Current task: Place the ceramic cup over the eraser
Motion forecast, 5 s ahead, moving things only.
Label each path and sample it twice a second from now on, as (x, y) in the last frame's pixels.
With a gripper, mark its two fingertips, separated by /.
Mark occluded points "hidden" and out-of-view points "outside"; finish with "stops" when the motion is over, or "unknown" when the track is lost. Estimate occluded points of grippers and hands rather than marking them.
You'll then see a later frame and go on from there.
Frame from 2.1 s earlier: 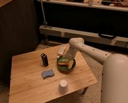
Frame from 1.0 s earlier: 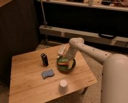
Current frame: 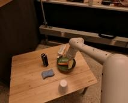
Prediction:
robot's right gripper: (68, 67)/(63, 58) (68, 67)/(63, 58) (70, 64)/(65, 54) (75, 53)/(69, 43) (75, 51)/(69, 42) (75, 52)/(69, 42) (76, 56)/(69, 47) (77, 62)/(69, 51) (77, 73)/(68, 62) (77, 74)/(68, 63) (74, 84)/(63, 72)

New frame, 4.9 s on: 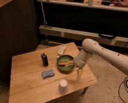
white ceramic cup: (63, 87) (63, 87) (63, 87) (63, 87) (63, 87) (62, 87) (61, 85) (60, 79) (56, 71) (50, 60) (43, 50)
robot's right gripper: (76, 80)/(65, 68) (69, 95)/(57, 82) (67, 93)/(56, 80) (68, 90)/(56, 78) (67, 88)/(57, 78) (63, 88)/(59, 85) (61, 87)/(61, 86) (61, 79)/(60, 78) (50, 64)/(49, 64) (42, 53)/(42, 52) (42, 50)/(41, 49)

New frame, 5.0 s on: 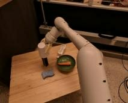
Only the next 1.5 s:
white ceramic cup: (43, 50) (44, 52) (45, 57) (45, 62)
robot's right gripper: (42, 50)/(41, 49) (42, 52)/(42, 52) (44, 59)/(42, 55) (47, 65)/(39, 57)

